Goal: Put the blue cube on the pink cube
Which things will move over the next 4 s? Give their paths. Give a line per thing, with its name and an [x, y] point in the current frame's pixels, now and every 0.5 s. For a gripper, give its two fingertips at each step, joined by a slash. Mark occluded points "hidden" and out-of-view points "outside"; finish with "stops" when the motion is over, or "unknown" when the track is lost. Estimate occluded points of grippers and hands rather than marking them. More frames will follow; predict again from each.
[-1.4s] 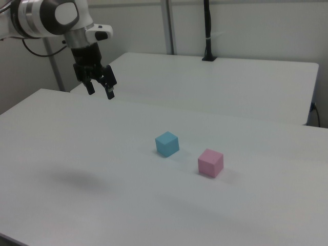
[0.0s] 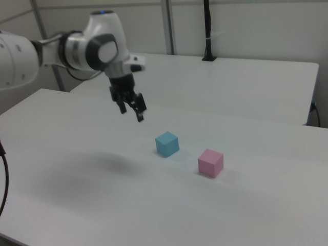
blue cube: [167, 144] [167, 144] [168, 144] [171, 143] [193, 144] [203, 147] [210, 150] [212, 151] [214, 153]
gripper: [142, 121]/[126, 114] [159, 139]/[146, 130] [170, 147]/[157, 137] [172, 148]/[163, 142] [199, 148]/[187, 144] [210, 147]/[197, 143] [218, 153]/[205, 149] [223, 148]/[201, 141] [159, 99]/[138, 94]

